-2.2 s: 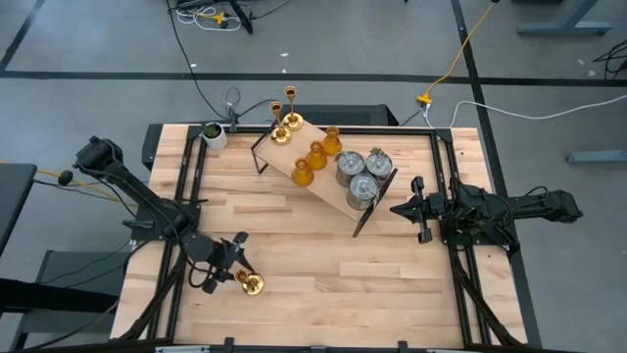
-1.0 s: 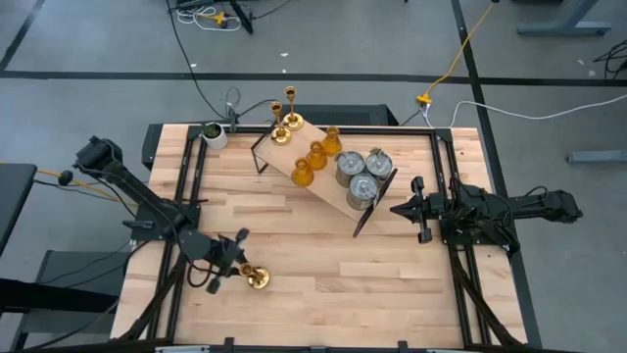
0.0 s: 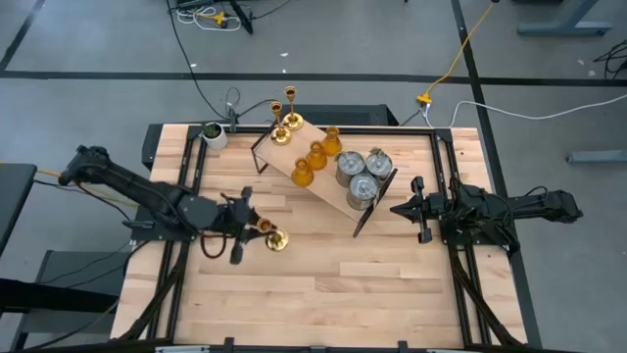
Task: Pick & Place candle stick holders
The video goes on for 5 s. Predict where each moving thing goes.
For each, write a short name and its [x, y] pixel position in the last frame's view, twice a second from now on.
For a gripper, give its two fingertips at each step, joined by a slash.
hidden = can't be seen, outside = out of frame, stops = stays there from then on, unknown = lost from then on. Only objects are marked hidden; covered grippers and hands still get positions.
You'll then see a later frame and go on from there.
gold candlestick holder: [273, 235] [270, 193] [267, 166] [263, 153] [261, 146] [261, 142] [268, 142] [267, 137] stops
robot's left gripper: [277, 229]/[277, 233] [275, 183]/[275, 187] [271, 151]/[273, 154] [268, 139]/[270, 141] [266, 133]/[268, 135] [265, 129]/[267, 131] [272, 124]/[274, 126] [273, 121]/[275, 123] [273, 120]/[275, 122] stops

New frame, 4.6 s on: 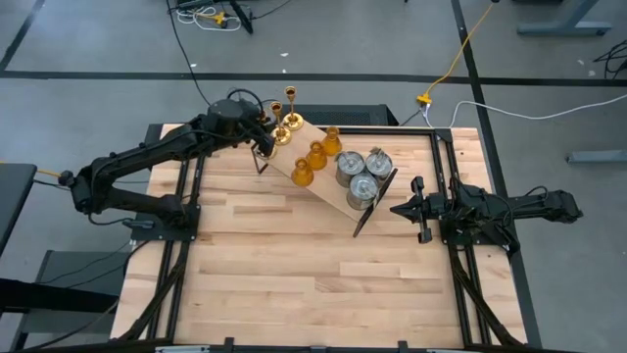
robot's left gripper: [271, 119]/[276, 124] [269, 117]/[278, 126] [267, 119]/[276, 129] [251, 124]/[262, 134] [260, 152]/[267, 162] [270, 181]/[270, 185] [264, 201]/[264, 201] [257, 211]/[257, 211] [252, 216]/[252, 216] stops

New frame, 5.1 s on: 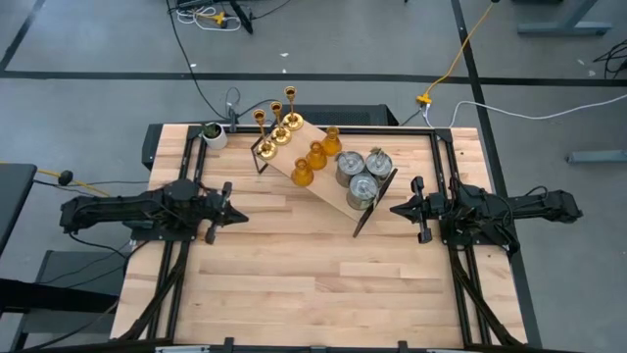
robot's left gripper: [249, 220]/[248, 220] [246, 217]/[246, 218] [244, 215]/[243, 216] [244, 213]/[244, 214] [246, 208]/[246, 209] stops

